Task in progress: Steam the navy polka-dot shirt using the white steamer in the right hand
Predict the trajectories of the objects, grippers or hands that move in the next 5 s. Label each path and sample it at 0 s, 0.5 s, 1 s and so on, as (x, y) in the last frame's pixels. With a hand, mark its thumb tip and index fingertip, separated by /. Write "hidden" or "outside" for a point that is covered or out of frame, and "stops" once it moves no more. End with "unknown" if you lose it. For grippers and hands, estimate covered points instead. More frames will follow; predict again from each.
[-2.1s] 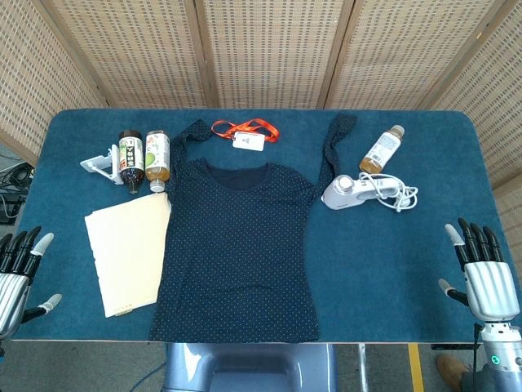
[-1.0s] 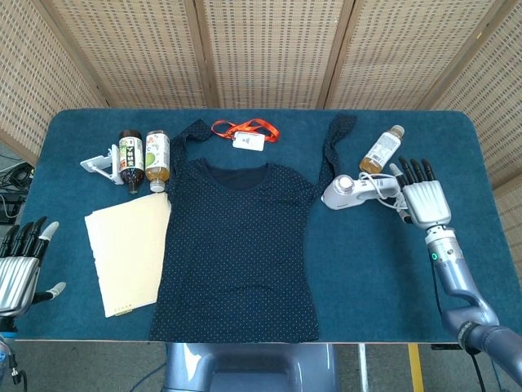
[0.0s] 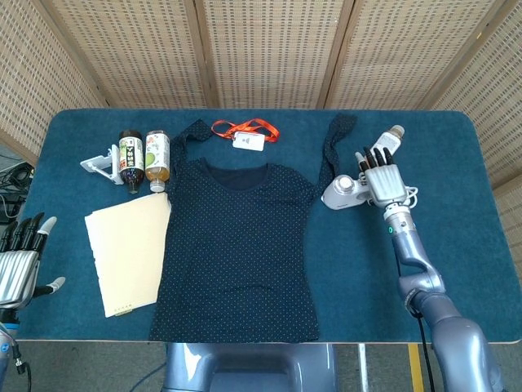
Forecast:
white handheld steamer: (364, 191) (360, 189) (352, 185) (365, 179) (372, 169) (334, 201) (281, 247) (255, 275) (251, 288) (264, 281) (285, 264)
left robot hand: (64, 278)/(55, 218) (62, 278)/(53, 217) (61, 277)/(51, 216) (65, 279)/(55, 218) (67, 281)/(59, 220) (68, 283)/(61, 222) (68, 283)/(60, 222) (69, 283)/(62, 222) (69, 283)/(63, 222) (71, 283)/(65, 223) (73, 284)/(68, 224)
right robot hand: (368, 200)/(357, 154) (357, 194)/(345, 150) (349, 191)/(346, 167) (359, 185)/(359, 164) (370, 177)/(368, 152) (335, 208)/(327, 183) (279, 254)/(267, 231) (254, 279)/(239, 261) (251, 292)/(233, 277) (265, 285)/(249, 269) (287, 269)/(274, 250)

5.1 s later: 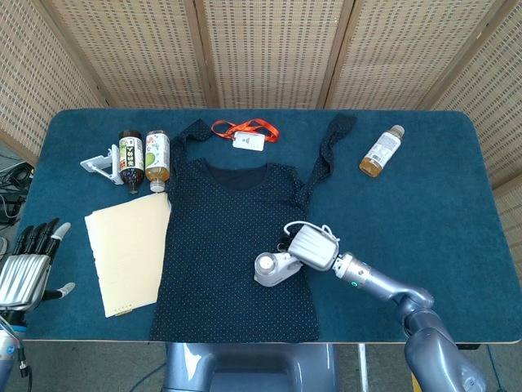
white handheld steamer: (290, 261) (277, 281) (272, 309) (287, 281) (299, 234) (308, 213) (302, 220) (289, 243) (277, 275) (279, 273) (291, 245)
right robot hand: (292, 266)/(279, 247) (277, 288)/(262, 270) (271, 314)/(254, 301) (287, 285)/(272, 266) (295, 239)/(285, 218) (301, 217)/(295, 196) (297, 226)/(292, 205) (286, 251)/(279, 229) (276, 282)/(265, 262) (279, 280)/(268, 259) (289, 252)/(281, 230)

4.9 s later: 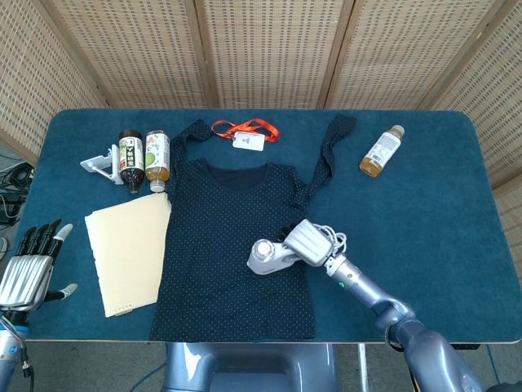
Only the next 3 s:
white handheld steamer: (288, 252) (303, 214) (361, 183) (374, 205) (375, 211) stops
left robot hand: (76, 285)/(72, 225) (76, 285)/(72, 225) (77, 286)/(73, 225) (82, 287)/(79, 228) (82, 290)/(80, 229) (81, 294)/(79, 233) (64, 296)/(56, 235)
right robot hand: (286, 260)/(278, 238) (300, 220)/(294, 199) (360, 189)/(361, 166) (368, 210)/(367, 185) (371, 217)/(368, 173) (378, 231)/(359, 186) (396, 256)/(383, 205)

